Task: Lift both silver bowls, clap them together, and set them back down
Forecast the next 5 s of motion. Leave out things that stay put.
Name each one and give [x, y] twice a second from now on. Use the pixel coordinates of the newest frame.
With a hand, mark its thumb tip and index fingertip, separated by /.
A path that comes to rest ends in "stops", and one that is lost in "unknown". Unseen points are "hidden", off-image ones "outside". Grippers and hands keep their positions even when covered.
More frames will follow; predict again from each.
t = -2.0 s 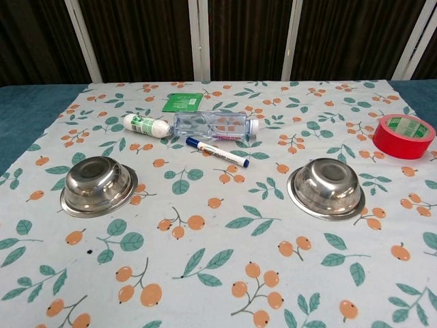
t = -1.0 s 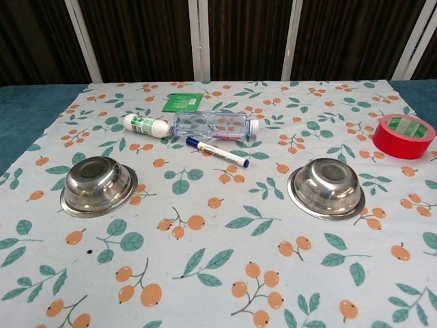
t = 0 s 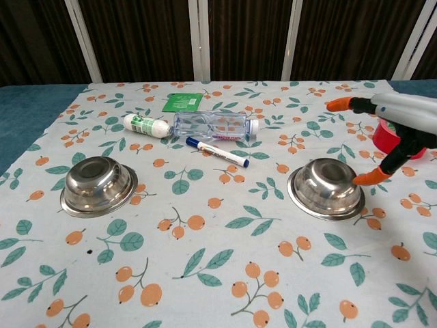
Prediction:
silver bowl: [326, 189] [326, 189] [326, 190] [326, 191] [320, 191] [328, 177] [357, 135] [384, 125] [389, 128] stops
left robot hand: outside outside outside outside outside outside [0, 147]/[38, 81] [73, 191]/[116, 128] [83, 209]/[125, 150] [87, 212]/[128, 157] [89, 215]/[128, 169]
right robot hand: [353, 181]/[327, 107] [326, 206]/[299, 138] [328, 215]/[301, 151] [330, 218]/[305, 161] [324, 219]/[300, 163] [331, 205]/[306, 146] [359, 163]/[335, 103] [385, 153]/[361, 94] [389, 155]/[367, 97] [391, 155]/[370, 98] [393, 155]/[371, 98]

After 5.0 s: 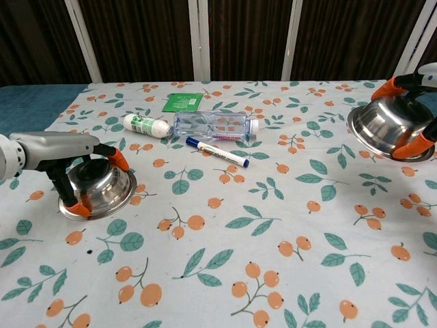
silver bowl: [98, 189] [96, 184] [100, 169] [109, 79] [118, 41] [136, 40] [162, 49] [180, 51] [154, 34] [169, 51] [191, 57]
silver bowl: [392, 129] [393, 126] [390, 124] [356, 92] [314, 46] [283, 40] [254, 47] [231, 62] [251, 51] [236, 55] [237, 55]
left robot hand: [89, 215]/[128, 169] [91, 208]/[126, 163] [95, 193]/[128, 145] [109, 102]/[127, 42] [126, 65]/[124, 4] [149, 62]/[142, 0] [176, 75]/[172, 0] [193, 76]/[182, 0] [167, 57]/[150, 0] [182, 79]/[172, 0] [206, 85]/[202, 2]
right robot hand: [393, 155]/[371, 98] [393, 152]/[373, 95] [391, 148]/[371, 92] [357, 114]/[347, 56] [312, 54]/[321, 12] [279, 42]/[294, 9] [246, 50]/[265, 18] [220, 66]/[241, 31] [240, 50]/[262, 20] [224, 56]/[246, 21] [223, 55]/[247, 20]

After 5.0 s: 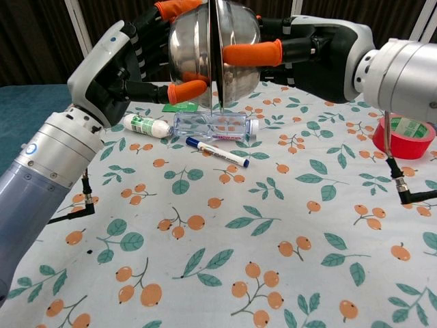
silver bowl: [191, 57] [134, 36] [81, 73] [46, 148] [91, 157] [124, 169] [151, 171] [156, 176] stops
silver bowl: [237, 55] [287, 45] [330, 77] [349, 137] [345, 162] [353, 164] [358, 164] [351, 168] stops
left robot hand: [206, 85]/[202, 2] [144, 67]/[140, 0] [83, 109]/[99, 35] [40, 175]/[74, 122] [86, 180]/[115, 130] [119, 192]/[148, 144] [148, 192]/[174, 140] [152, 182]/[181, 117] [120, 145]/[148, 74] [0, 85]/[32, 16] outside
right robot hand: [223, 55]/[247, 20] [281, 52]/[291, 8] [332, 103]/[317, 42] [361, 167]/[324, 108] [358, 188]/[320, 135] [367, 189]/[328, 138] [372, 188]/[333, 137] [369, 181]/[330, 120] [369, 154]/[340, 88] outside outside

